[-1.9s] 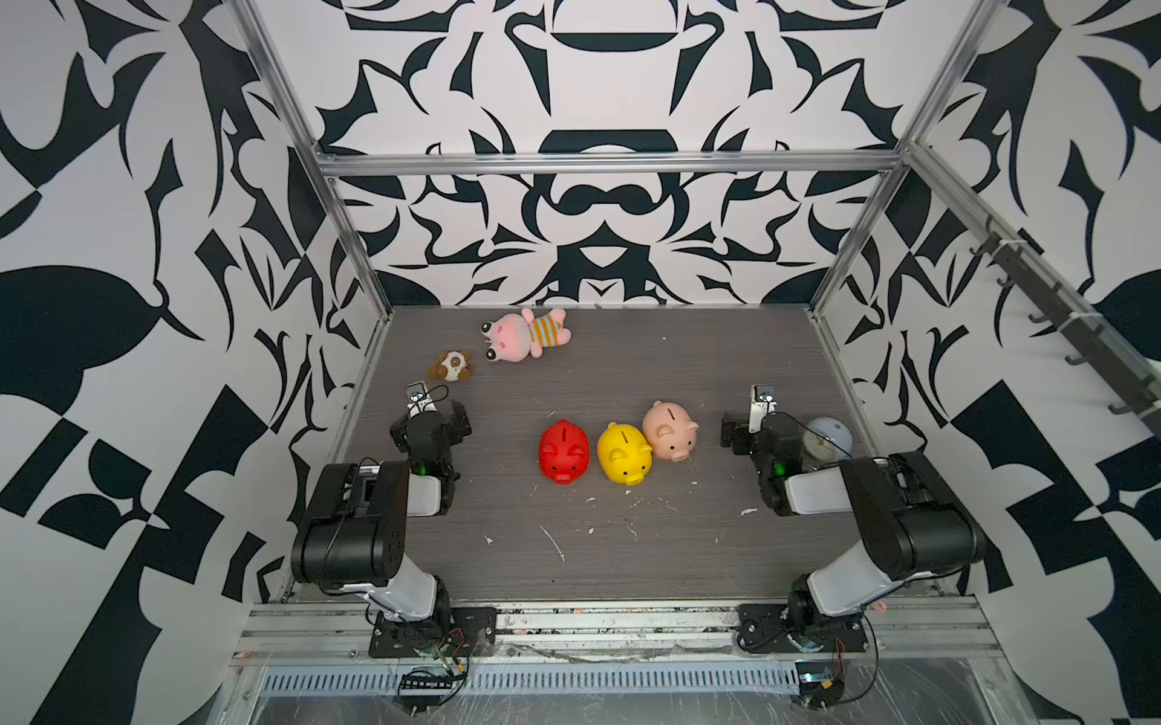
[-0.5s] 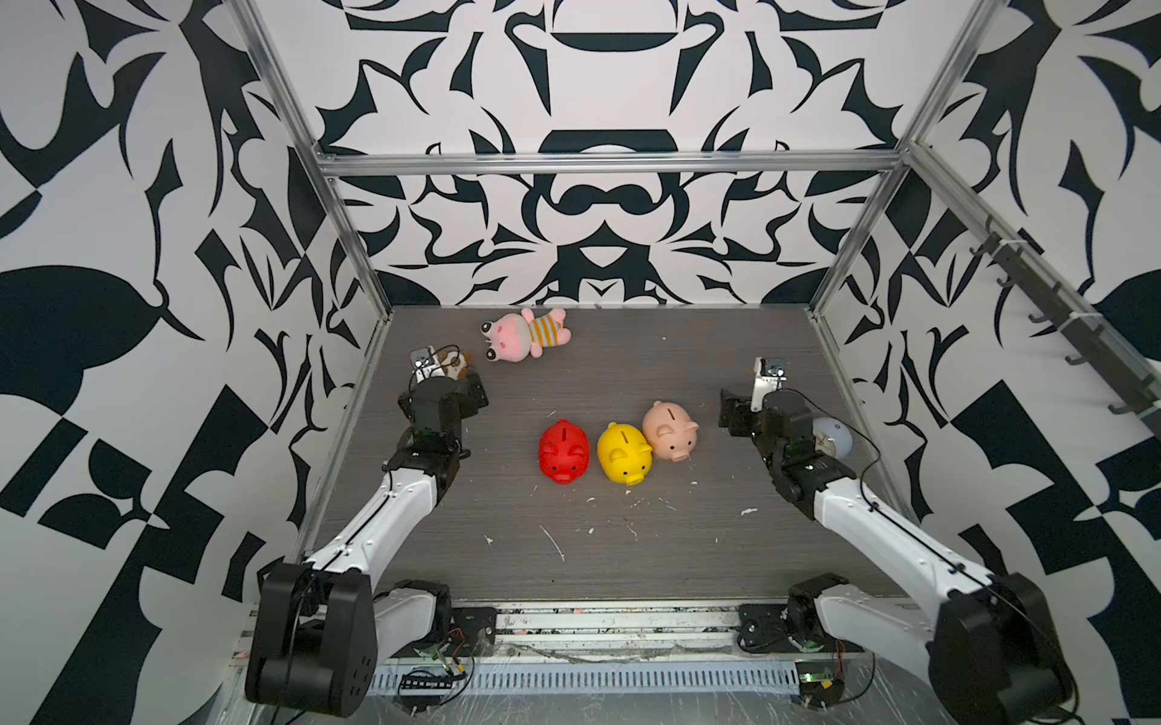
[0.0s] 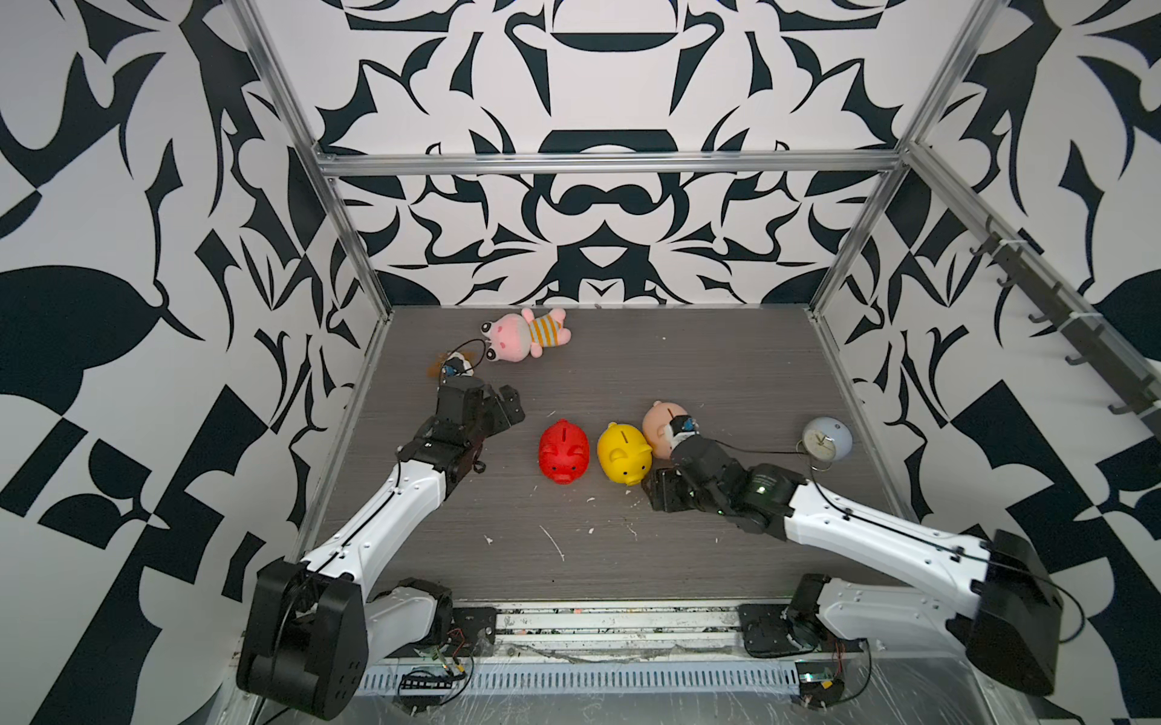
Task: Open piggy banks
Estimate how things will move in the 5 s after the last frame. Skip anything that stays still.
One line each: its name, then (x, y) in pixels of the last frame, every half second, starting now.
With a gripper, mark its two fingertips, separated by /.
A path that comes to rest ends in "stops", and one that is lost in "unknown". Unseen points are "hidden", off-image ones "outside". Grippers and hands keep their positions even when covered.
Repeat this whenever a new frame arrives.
red piggy bank: (564, 451) (564, 451) (564, 451) (564, 451) (563, 451) (553, 446) (539, 446) (527, 452) (515, 459) (520, 454) (537, 444)
yellow piggy bank: (624, 453) (616, 432) (608, 386) stops
left gripper: (468, 402)/(515, 395) (485, 402)/(526, 395) (503, 413)/(538, 409) (531, 429)/(568, 434) (540, 435)/(573, 447) (528, 433)/(551, 432) (513, 434)/(533, 424) (502, 439)/(519, 431) (490, 444)/(506, 437) (501, 437)/(521, 427) (520, 428)/(540, 414)
right gripper: (644, 486)/(673, 471) (603, 459)/(633, 439) (597, 415)/(622, 396) (595, 440)/(609, 420) (596, 452)/(604, 433) (592, 452)/(600, 435) (587, 450)/(594, 435) (582, 449)/(590, 434) (577, 448)/(586, 433) (557, 446)/(566, 431) (562, 462)/(570, 449)

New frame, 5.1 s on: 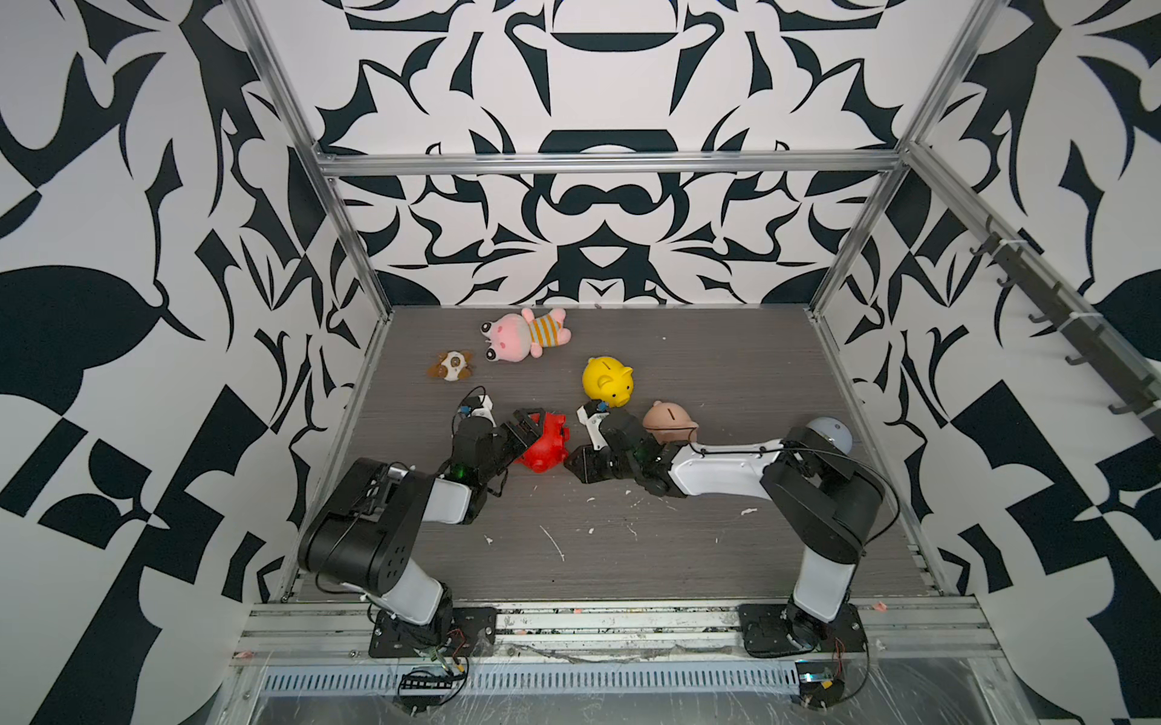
red piggy bank: (541, 442) (553, 440) (553, 440) (553, 438) (552, 437) (550, 434) (546, 435) (526, 448) (522, 448) stops
left gripper: (524, 426)/(544, 411) (537, 424)/(557, 404) (537, 424)/(557, 404) (537, 424)/(557, 404) (535, 423)/(555, 404) (534, 419)/(552, 401) (522, 419)/(537, 399) (510, 424)/(522, 399) (484, 430)/(495, 411) (477, 424)/(486, 405) (497, 442)/(510, 413)
right gripper: (564, 466)/(571, 453) (584, 447)/(587, 436) (581, 455)/(584, 446) (575, 448)/(578, 439) (574, 443)/(576, 434) (570, 439)/(572, 430) (566, 437)/(568, 428) (541, 464)/(546, 455) (535, 468)/(541, 459) stops

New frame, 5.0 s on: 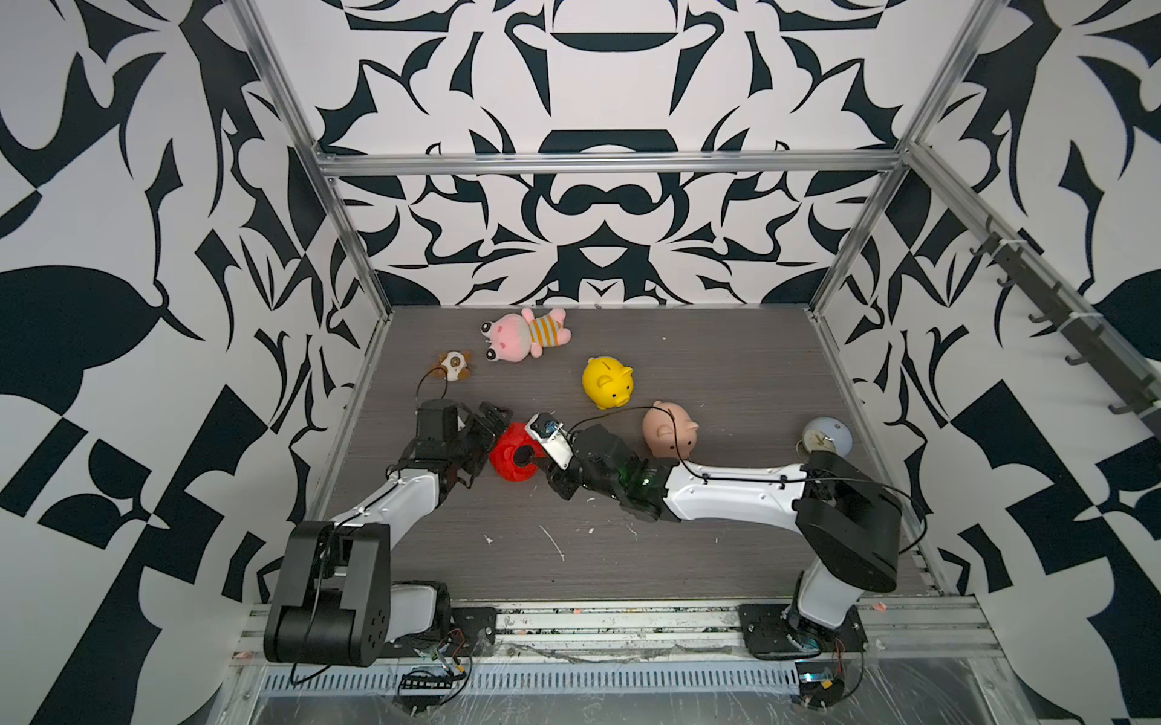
left gripper: (497, 442)/(510, 413) (506, 460)/(526, 420) (506, 460)/(526, 420) (505, 457)/(523, 416) (504, 454)/(522, 411) (504, 452)/(522, 408) (504, 451)/(524, 408) (508, 460)/(530, 413) stops
right gripper: (530, 462)/(533, 453) (535, 462)/(539, 455) (535, 460)/(539, 453) (532, 459)/(537, 452) (530, 448)/(537, 444) (530, 445)/(537, 441) (532, 443)/(540, 439) (542, 451)/(550, 446) (568, 460)/(573, 449) (550, 459)/(551, 449) (550, 457)/(551, 448)

